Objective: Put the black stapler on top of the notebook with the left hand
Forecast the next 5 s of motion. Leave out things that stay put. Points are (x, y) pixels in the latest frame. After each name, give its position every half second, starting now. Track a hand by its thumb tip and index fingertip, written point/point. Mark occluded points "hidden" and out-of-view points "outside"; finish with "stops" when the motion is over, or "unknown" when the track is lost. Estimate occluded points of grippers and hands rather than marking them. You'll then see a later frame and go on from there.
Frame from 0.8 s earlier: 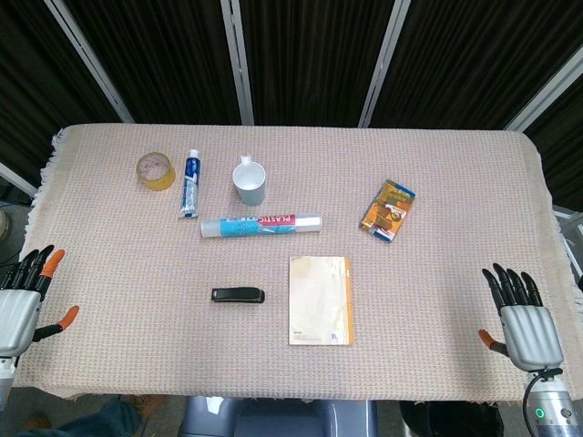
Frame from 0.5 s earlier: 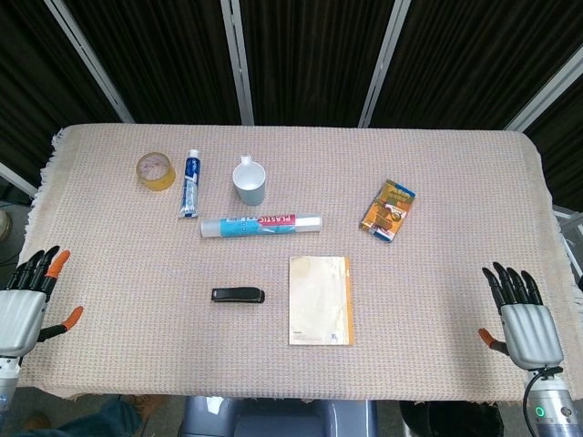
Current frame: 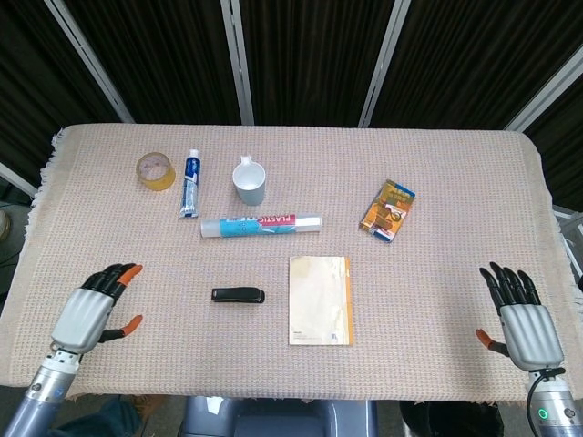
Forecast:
black stapler: (238, 295) (238, 295) (237, 297) (237, 296) (284, 295) (326, 297) (337, 306) (331, 308) (325, 310) stops
left robot hand: (141, 316)/(141, 266) (207, 308)/(214, 272) (226, 307)/(233, 279) (242, 305)/(249, 283) (290, 304)/(295, 282) (332, 305)/(337, 283) (343, 313)/(350, 293) (338, 315)/(345, 296) (330, 319)/(345, 294) (314, 319)/(337, 278) (299, 317)/(324, 267)
right robot hand: (477, 330)/(480, 269) (473, 331)/(475, 269) (478, 332)/(481, 269) (482, 332)/(486, 269) (483, 334)/(489, 270) (486, 336)/(494, 270) stops

